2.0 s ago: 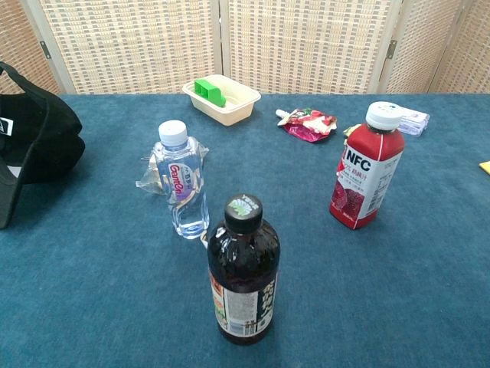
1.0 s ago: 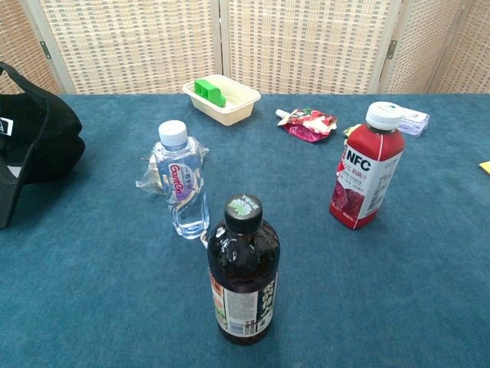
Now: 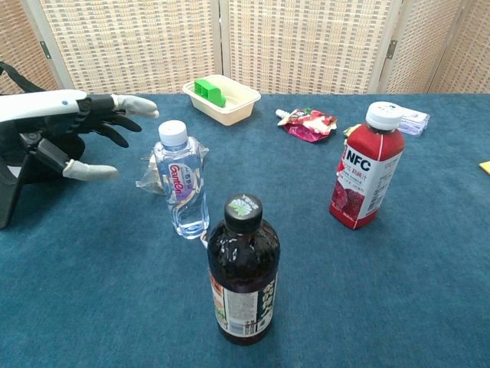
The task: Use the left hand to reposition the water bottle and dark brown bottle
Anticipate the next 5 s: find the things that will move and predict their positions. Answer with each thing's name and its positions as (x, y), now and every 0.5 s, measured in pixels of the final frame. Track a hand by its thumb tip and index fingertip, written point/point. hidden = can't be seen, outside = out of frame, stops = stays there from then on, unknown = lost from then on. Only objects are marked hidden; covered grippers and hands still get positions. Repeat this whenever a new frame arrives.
clear water bottle with white cap: (181, 181) (181, 181) (181, 181) (180, 177) (198, 165) (227, 168) (251, 175) (260, 177) (264, 178) stops
left robot hand: (116, 173)/(156, 108) (167, 189)/(194, 133) (182, 187)/(212, 148) (184, 176)/(208, 150) (205, 163)/(227, 139) (238, 170)/(256, 143) (263, 178)/(278, 150) (267, 183)/(285, 137) (255, 168)/(277, 109) (190, 150)/(218, 88) (118, 151)/(155, 86)

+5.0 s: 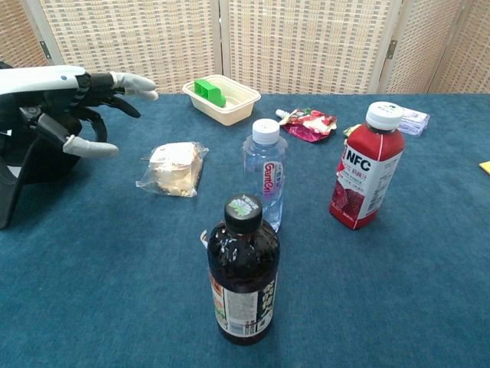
dark brown bottle with black cap: (243, 271) (243, 271) (243, 271) (243, 271) (253, 273) (256, 274) (240, 264) (181, 191) (167, 180) (165, 184) (164, 185)
left robot hand: (118, 151)/(155, 86) (80, 215)/(150, 138) (112, 276)/(196, 183) (173, 306)/(245, 209) (214, 304)/(278, 210) (240, 300)/(292, 236) (231, 281)/(265, 227) (174, 205)/(201, 153) (163, 192)/(186, 145) (161, 191)/(186, 148) (156, 182)/(185, 120)

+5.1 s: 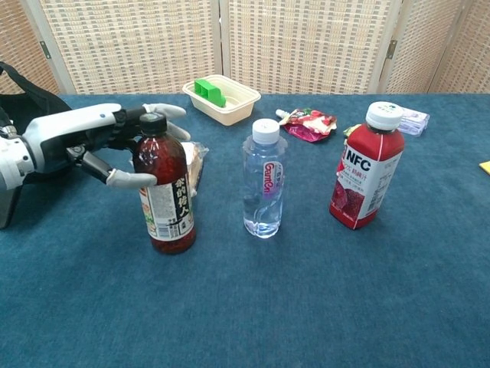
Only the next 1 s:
left robot hand: (155, 180)/(185, 113) (106, 155)/(135, 84) outside

